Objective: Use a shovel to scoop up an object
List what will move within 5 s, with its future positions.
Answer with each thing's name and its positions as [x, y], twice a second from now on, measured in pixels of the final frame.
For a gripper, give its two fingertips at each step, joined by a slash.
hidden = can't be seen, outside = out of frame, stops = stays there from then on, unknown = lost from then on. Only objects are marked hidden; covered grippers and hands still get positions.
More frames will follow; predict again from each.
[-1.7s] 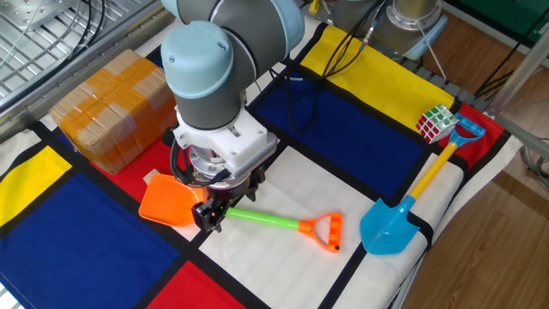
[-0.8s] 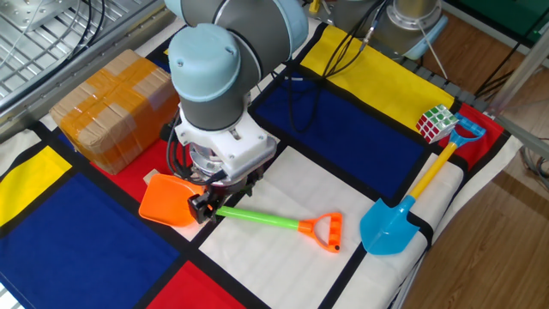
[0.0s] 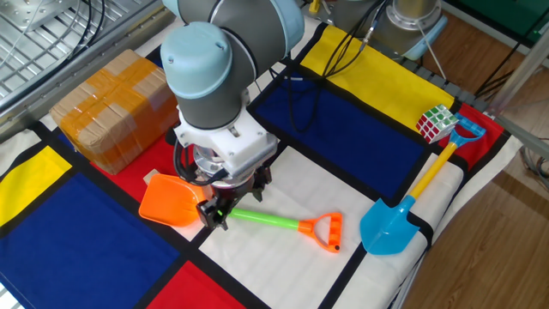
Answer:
orange shovel with green shaft: [235, 214] [235, 214] [235, 214] [235, 214] [235, 214] [235, 214] [235, 214] [235, 214] [235, 214] [238, 208] [241, 202]
gripper: [259, 198]/[227, 223] [258, 197]/[227, 224] [252, 197]/[225, 226] [253, 196]/[228, 226] [256, 196]/[233, 227] [260, 201]/[239, 232] [262, 201]/[243, 232] [265, 205]/[249, 233] [267, 204]/[251, 231] [263, 208]/[255, 222] [262, 206]/[257, 214]

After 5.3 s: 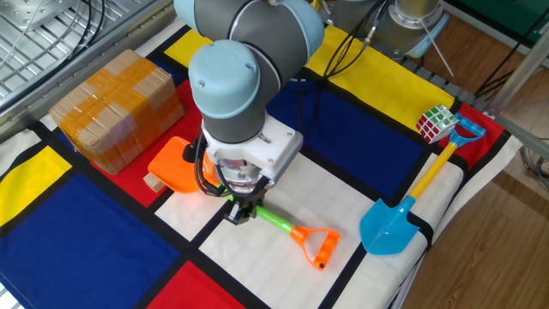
orange shovel with green shaft: [238, 200] [238, 205] [236, 206] [235, 207] [236, 211] [238, 215] [243, 218] [249, 222] [251, 225] [250, 229] [251, 236]
gripper: [260, 205]/[255, 212] [258, 212]/[252, 219] [253, 213]/[247, 220] [251, 214]/[244, 221] [246, 222]/[239, 227] [253, 222]/[245, 228] [264, 228]/[255, 235] [271, 231]/[263, 238] [266, 226]/[258, 233] [267, 231]/[259, 238] [269, 247]/[261, 253]

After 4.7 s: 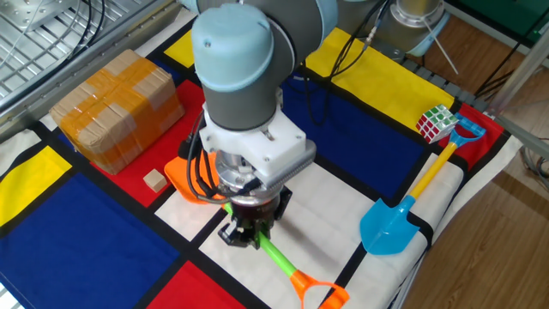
orange shovel with green shaft: [250, 229] [253, 240] [255, 245] [258, 246] [258, 241] [257, 235] [258, 233] [264, 242] [268, 248] stops
gripper: [267, 234]/[259, 241] [270, 249]/[262, 255] [273, 250]/[264, 257] [275, 252]/[267, 259] [277, 249]/[268, 256] [275, 240]/[267, 247] [273, 238]/[265, 244] [280, 247]/[272, 253] [285, 254]/[277, 261] stops

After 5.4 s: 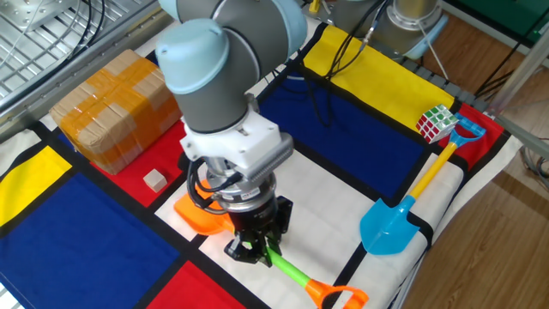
orange shovel with green shaft: [261, 247] [256, 246] [253, 245] [250, 238] [246, 230] [242, 229] [242, 230] [242, 230] [244, 231] [240, 233] [232, 233]
gripper: [279, 252]/[271, 259] [273, 250]/[266, 257] [269, 250]/[262, 257] [268, 243]/[260, 251] [262, 232]/[255, 239] [259, 232]/[251, 239] [258, 234]/[251, 241] [258, 234]/[251, 241] [262, 235]/[255, 242] [256, 236]/[249, 243] [249, 237]/[242, 244]

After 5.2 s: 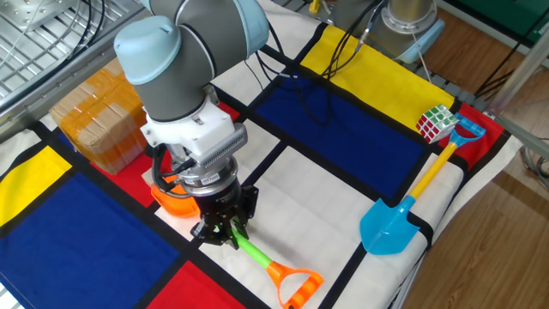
orange shovel with green shaft: [229, 233] [222, 233] [220, 233] [217, 236] [215, 238] [213, 239] [213, 239] [213, 236] [214, 232] stops
gripper: [247, 237]/[239, 243] [237, 237]/[230, 243] [235, 237]/[227, 244] [234, 238]/[226, 245] [232, 244]/[224, 251] [231, 246]/[223, 253] [230, 245]/[222, 252] [231, 243]/[223, 250] [231, 236]/[223, 243] [229, 235]/[221, 242] [224, 235]/[216, 242]

